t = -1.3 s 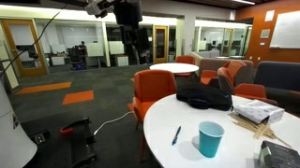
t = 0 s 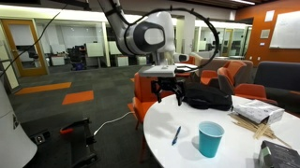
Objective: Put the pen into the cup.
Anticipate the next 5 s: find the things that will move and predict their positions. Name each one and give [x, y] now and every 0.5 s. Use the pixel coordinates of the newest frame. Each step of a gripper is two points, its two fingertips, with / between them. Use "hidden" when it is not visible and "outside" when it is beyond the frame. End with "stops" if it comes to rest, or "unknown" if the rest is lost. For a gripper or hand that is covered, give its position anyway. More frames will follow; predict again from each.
blue pen: [176, 135] [176, 135] [176, 135] [176, 135] [177, 135] [180, 129] [185, 110] [190, 100] [195, 103] [197, 104] [200, 106]
gripper: [180, 104]/[161, 102] [187, 120]/[168, 117] [186, 127]/[169, 123] [184, 131]/[171, 128] [182, 131]/[177, 130] [182, 123]/[182, 123] [187, 99]/[186, 99] [189, 88]/[189, 88] [197, 94]/[197, 94] [192, 92]/[192, 92] [192, 92]/[192, 92]

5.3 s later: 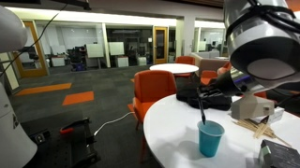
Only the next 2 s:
blue pen: [201, 106] [206, 112] [211, 120] [209, 131] [207, 137]
gripper: [199, 97]/[199, 97] [205, 102]/[205, 102] [209, 110]/[209, 110] [215, 109]/[206, 110] [222, 96]/[205, 97]

